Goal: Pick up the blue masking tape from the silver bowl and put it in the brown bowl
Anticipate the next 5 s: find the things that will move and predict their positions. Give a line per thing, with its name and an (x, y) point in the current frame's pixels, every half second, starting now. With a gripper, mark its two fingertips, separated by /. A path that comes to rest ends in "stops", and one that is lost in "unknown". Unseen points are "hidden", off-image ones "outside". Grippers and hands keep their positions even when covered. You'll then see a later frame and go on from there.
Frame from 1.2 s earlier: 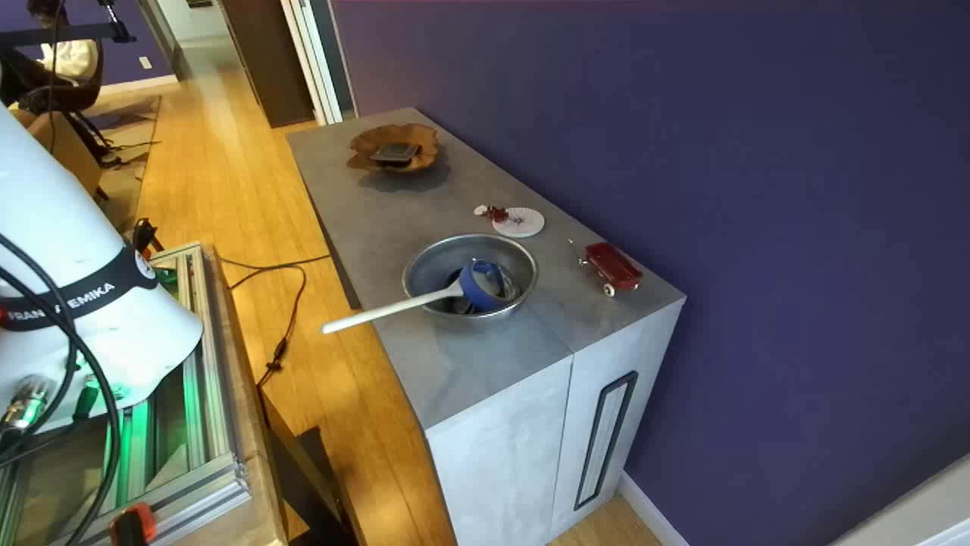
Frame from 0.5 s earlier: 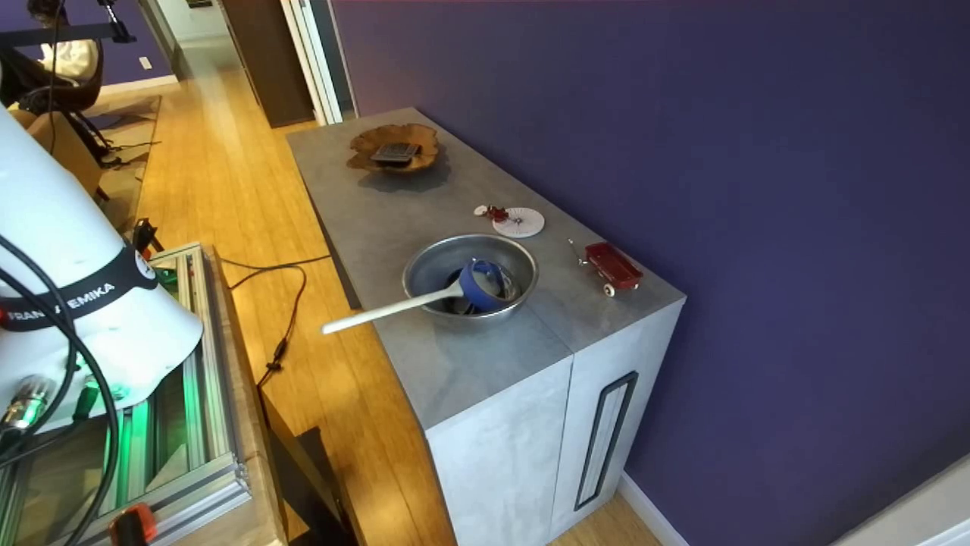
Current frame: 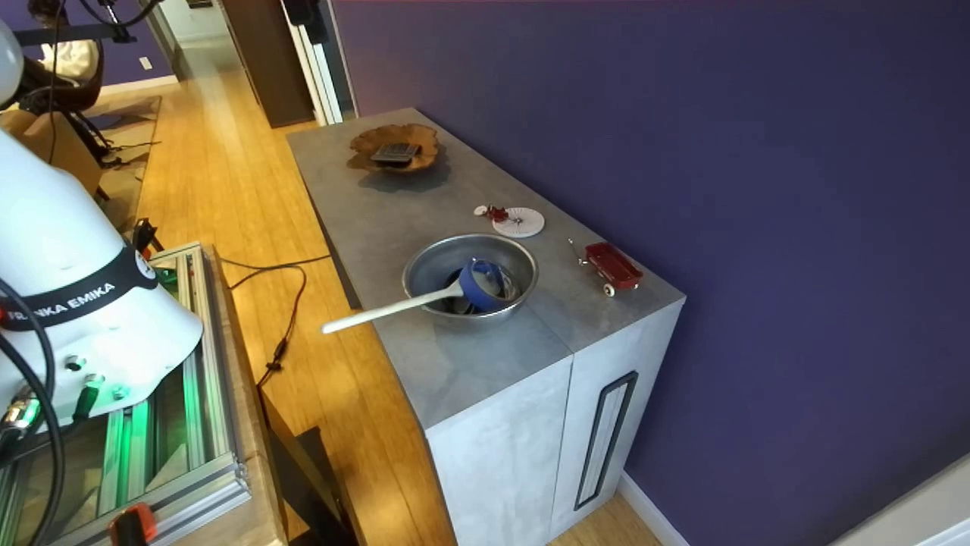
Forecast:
blue masking tape roll: (485, 284) (485, 284) (485, 284) (485, 284) (485, 284) (485, 284) (484, 282) (483, 276) (481, 271) (444, 212) (402, 142)
gripper: (306, 15)/(322, 35) (313, 47)/(330, 61) (331, 71)/(340, 78) (419, 203)/(402, 174) (452, 265)/(433, 229) (480, 269)/(458, 235) (489, 263)/(467, 235) (483, 274)/(474, 261) (475, 271)/(472, 266) (443, 191)/(439, 188) (387, 142)/(382, 141)

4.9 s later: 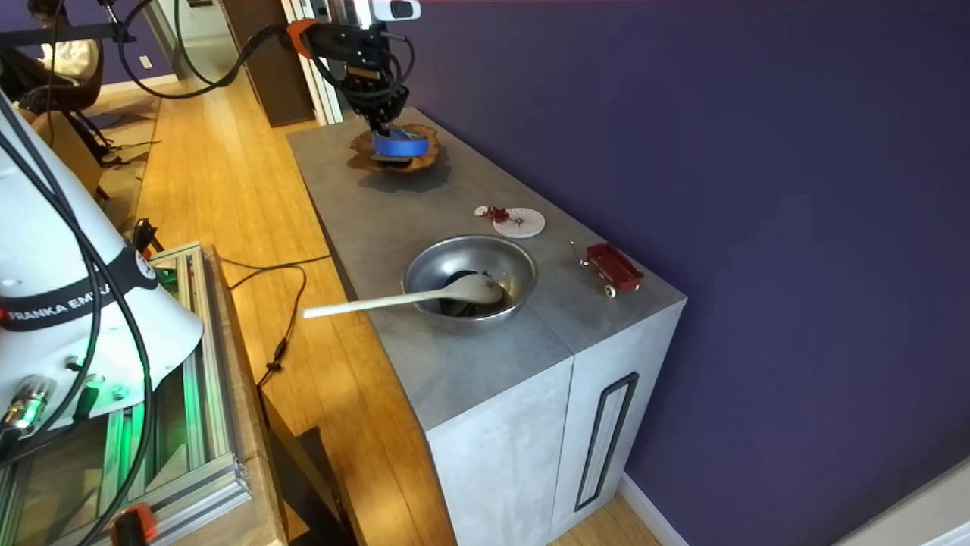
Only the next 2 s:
blue masking tape roll: (400, 143) (411, 135) (388, 96) (392, 102) (402, 133)
gripper: (387, 141)/(382, 140) (398, 141)/(392, 140) (371, 97)/(365, 98) (376, 104)/(371, 105) (392, 138)/(386, 139)

